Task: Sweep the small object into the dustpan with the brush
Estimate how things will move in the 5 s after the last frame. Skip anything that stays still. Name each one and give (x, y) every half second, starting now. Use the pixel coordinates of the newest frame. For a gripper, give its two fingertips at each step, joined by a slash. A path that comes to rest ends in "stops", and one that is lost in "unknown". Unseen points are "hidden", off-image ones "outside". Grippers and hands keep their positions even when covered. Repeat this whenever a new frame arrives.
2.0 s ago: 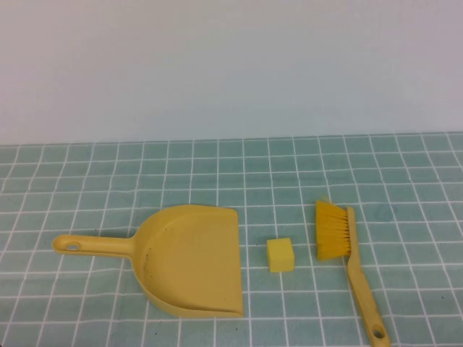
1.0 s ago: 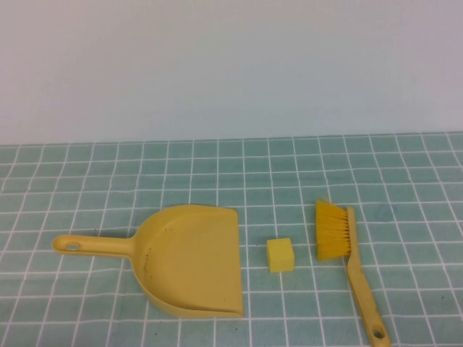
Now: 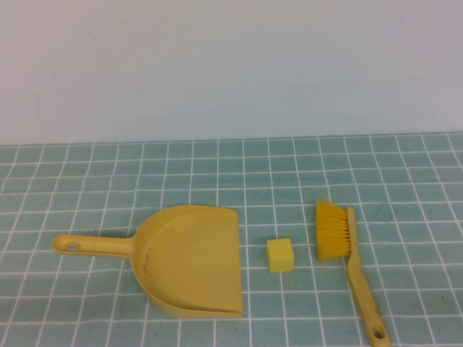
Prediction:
yellow hand brush: (350, 263) (350, 263) (350, 263) (350, 263) (350, 263) (350, 263) (350, 263) (340, 267) (308, 202) (222, 158) (178, 164)
robot's left gripper: outside outside outside (65, 253)/(65, 253) (67, 244)/(67, 244) (70, 242)/(70, 242) (78, 242)/(78, 242) (78, 242)/(78, 242) (107, 222)/(112, 220) (155, 198)/(164, 179) (153, 193)/(164, 176)
robot's right gripper: outside outside outside outside (389, 289)/(390, 288) (355, 301)/(380, 290) (351, 311)/(376, 301) (357, 311)/(371, 305) (336, 229)/(349, 224) (241, 241)/(256, 232) (208, 241)/(224, 233)

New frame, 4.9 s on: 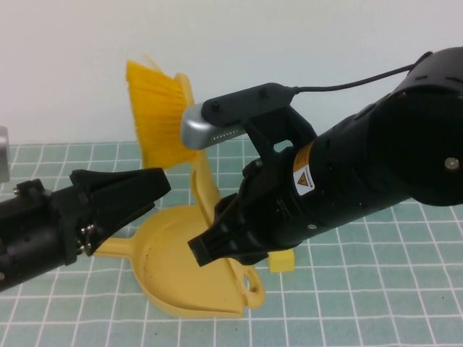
yellow hand brush: (185, 162) (150, 173) (116, 184) (119, 179) (127, 188) (143, 198) (150, 202) (130, 193) stops
robot's left gripper: (156, 196)/(166, 178) (159, 184)/(167, 165) (159, 182)/(163, 173) (163, 178)/(163, 178) (164, 180)/(164, 180) (188, 194)/(188, 194) (181, 199)/(181, 199) (169, 192)/(169, 192) stops
robot's right gripper: (214, 243)/(230, 234) (173, 253)/(189, 244) (148, 263)/(166, 253) (147, 261)/(163, 252) (148, 266)/(200, 240) (289, 248)/(329, 207) (313, 336)/(346, 310) (222, 292)/(229, 291) (194, 262)/(203, 275) (139, 259)/(150, 266) (141, 270)/(146, 272)

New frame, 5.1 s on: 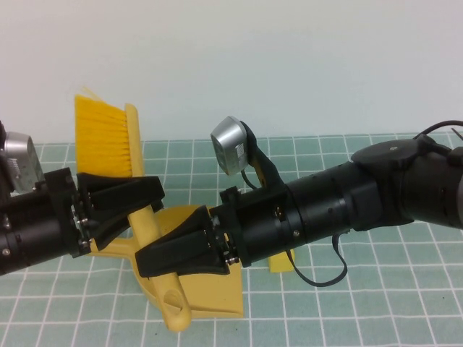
yellow dustpan: (174, 260) (174, 260) (174, 260) (174, 260) (172, 259) (171, 258) (170, 257) (180, 261) (192, 267) (198, 266) (200, 264)
yellow hand brush: (129, 192) (194, 188) (259, 184) (321, 209) (339, 218) (348, 221) (356, 224) (364, 242) (371, 262) (269, 249) (277, 229)
small yellow cube: (280, 255) (280, 255) (280, 255) (280, 255) (280, 255) (280, 255) (280, 255) (280, 255) (280, 255) (214, 266) (200, 266)
robot's left gripper: (169, 196)/(168, 189) (169, 200)/(165, 171) (164, 160)/(164, 160) (99, 205)/(100, 206) (99, 215)/(122, 250) (112, 227)/(124, 264) (116, 265)/(116, 266) (133, 259)/(133, 259) (137, 269)/(137, 269) (145, 266)/(145, 266) (139, 239)/(143, 275)
robot's right gripper: (141, 270)/(146, 272) (157, 239)/(161, 243) (276, 224)/(283, 226) (362, 261)/(372, 258) (368, 281)/(379, 275) (374, 282)/(385, 276) (385, 276)/(397, 271) (401, 298)/(414, 293) (394, 304)/(407, 299) (277, 311)/(289, 306) (309, 273)/(321, 268)

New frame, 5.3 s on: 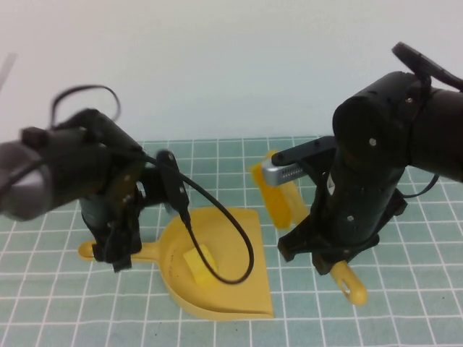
yellow hand brush: (299, 217) (301, 237) (303, 257) (304, 269) stops
robot's left gripper: (120, 210)/(131, 246) (97, 167)/(97, 167) (98, 148)/(98, 148) (94, 117)/(94, 117) outside outside outside outside outside outside outside
robot's right gripper: (322, 264)/(335, 259) (324, 287)/(337, 284) (317, 311)/(333, 308) (314, 280)/(344, 275) (435, 203)/(438, 202) outside outside outside outside outside outside

